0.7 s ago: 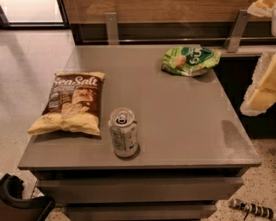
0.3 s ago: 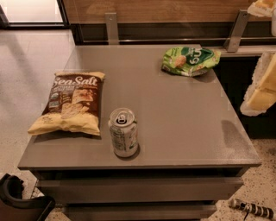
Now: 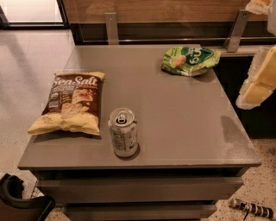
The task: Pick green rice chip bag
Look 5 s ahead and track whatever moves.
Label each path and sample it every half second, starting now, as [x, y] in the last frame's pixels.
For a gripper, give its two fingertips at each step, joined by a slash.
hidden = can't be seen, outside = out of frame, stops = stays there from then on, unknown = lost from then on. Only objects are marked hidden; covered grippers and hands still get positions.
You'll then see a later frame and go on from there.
green rice chip bag: [191, 61] [191, 61] [191, 61] [191, 61] [191, 61] [191, 61] [191, 61] [189, 60] [189, 60] [188, 60] [189, 54]
robot gripper: [241, 105]/[248, 8] [217, 74]/[226, 30] [198, 61]/[207, 41] [187, 59]/[194, 44] [182, 61]/[190, 47] [176, 66]/[184, 51] [174, 69]/[181, 57] [176, 67]/[179, 61] [176, 66]/[179, 62] [176, 66]/[179, 62] [177, 59]/[179, 55]

